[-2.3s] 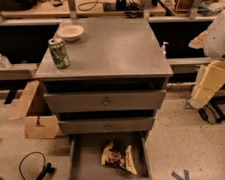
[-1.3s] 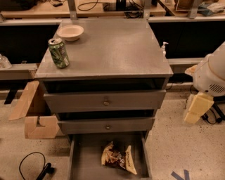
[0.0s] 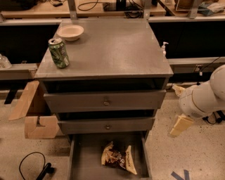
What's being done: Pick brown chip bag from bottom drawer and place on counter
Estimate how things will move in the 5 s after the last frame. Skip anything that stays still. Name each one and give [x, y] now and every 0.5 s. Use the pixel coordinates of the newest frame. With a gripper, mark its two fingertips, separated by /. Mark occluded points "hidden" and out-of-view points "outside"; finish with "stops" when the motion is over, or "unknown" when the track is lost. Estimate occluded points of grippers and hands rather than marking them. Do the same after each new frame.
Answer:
white gripper with yellow fingers: [173, 86]/[172, 135] [167, 100]/[162, 144] [160, 111]/[154, 150] [155, 119]/[149, 154] [153, 121]/[147, 155] [148, 127]/[142, 160] [141, 133]/[136, 164] [134, 137]/[130, 166] [127, 141]/[123, 169] [123, 146]/[120, 172] [120, 154]/[117, 173]

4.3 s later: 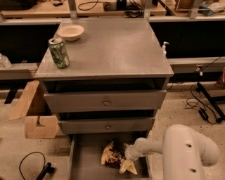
brown chip bag: [118, 158] [116, 160] [115, 160] [114, 160] [115, 161] [123, 157] [131, 154] [142, 147] [149, 141] [154, 137] [155, 135]
white gripper with yellow fingers: [124, 143]/[121, 172] [121, 151]/[118, 173] [119, 156]/[117, 171] [118, 158]/[117, 170] [118, 159]/[117, 170] [127, 156]/[126, 167] [135, 153]/[134, 165] [147, 147]/[146, 159] [155, 142]/[154, 153] [160, 138]/[159, 150] [162, 136]/[161, 148]

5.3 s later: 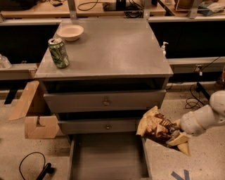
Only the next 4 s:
brown chip bag: [163, 130] [178, 115] [183, 87] [184, 63] [182, 53] [169, 38] [150, 27] [136, 25] [131, 24]
white gripper with yellow fingers: [169, 131]/[168, 144] [184, 116]/[183, 130] [189, 88]/[186, 101] [187, 64]/[185, 76] [184, 56]/[181, 67] [171, 42]/[168, 52] [151, 31]/[148, 39] [137, 29]/[134, 37] [132, 27]/[129, 35]

